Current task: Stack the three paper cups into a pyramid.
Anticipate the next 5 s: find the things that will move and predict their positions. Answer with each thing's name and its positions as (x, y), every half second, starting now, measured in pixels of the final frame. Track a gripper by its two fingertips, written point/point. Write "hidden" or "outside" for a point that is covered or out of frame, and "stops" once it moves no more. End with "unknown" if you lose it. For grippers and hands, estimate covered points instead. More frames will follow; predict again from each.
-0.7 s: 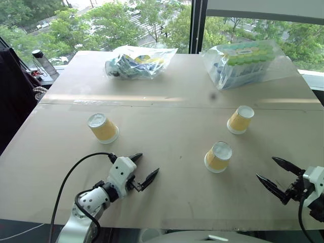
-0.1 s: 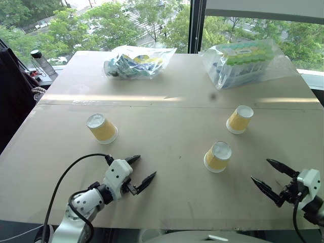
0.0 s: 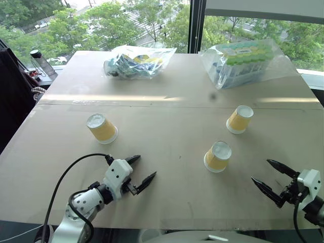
yellow paper cup: (218, 157) (218, 157) (218, 157) (218, 157) (208, 145) (187, 123) (180, 116) stops
yellow paper cup: (240, 120) (240, 120) (240, 120) (240, 120) (240, 120) (240, 120) (240, 120) (240, 120) (239, 119) (223, 117) (209, 118)
left gripper: (141, 155)/(156, 172) (149, 151)/(161, 173) (157, 149)/(165, 176) (163, 148)/(167, 180) (155, 139)/(165, 164) (143, 129)/(161, 144) (153, 121)/(170, 138) (170, 115)/(186, 135) (175, 116)/(190, 137) (166, 123)/(182, 141) (155, 126)/(174, 141)
right gripper: (266, 160)/(251, 177) (256, 154)/(242, 172) (241, 147)/(228, 168) (224, 143)/(214, 163) (211, 131)/(202, 146) (188, 109)/(178, 125) (210, 98)/(194, 114) (250, 95)/(227, 107) (248, 106)/(231, 110) (230, 104)/(216, 109) (214, 105)/(201, 111)

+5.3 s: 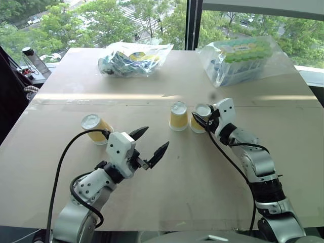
yellow paper cup: (102, 129) (102, 129) (102, 129) (102, 129) (100, 127) (98, 126) (122, 113) (163, 92) (193, 88) (195, 97) (198, 100)
left gripper: (149, 127)/(169, 141) (148, 126)/(169, 140) (120, 136)/(147, 142) (86, 134)/(116, 136) (74, 122)/(104, 121) (79, 118)/(99, 117) (108, 102)/(124, 104) (154, 75)/(167, 84) (190, 68)/(199, 81) (194, 77)/(202, 91) (197, 79)/(205, 94)
right gripper: (205, 105)/(192, 112) (205, 104)/(187, 115) (221, 120)/(206, 135) (222, 130)/(214, 157) (222, 131)/(215, 159) (219, 128)/(212, 158) (228, 126)/(219, 154) (245, 124)/(231, 148) (263, 121)/(244, 142) (277, 121)/(254, 143) (280, 122)/(257, 144)

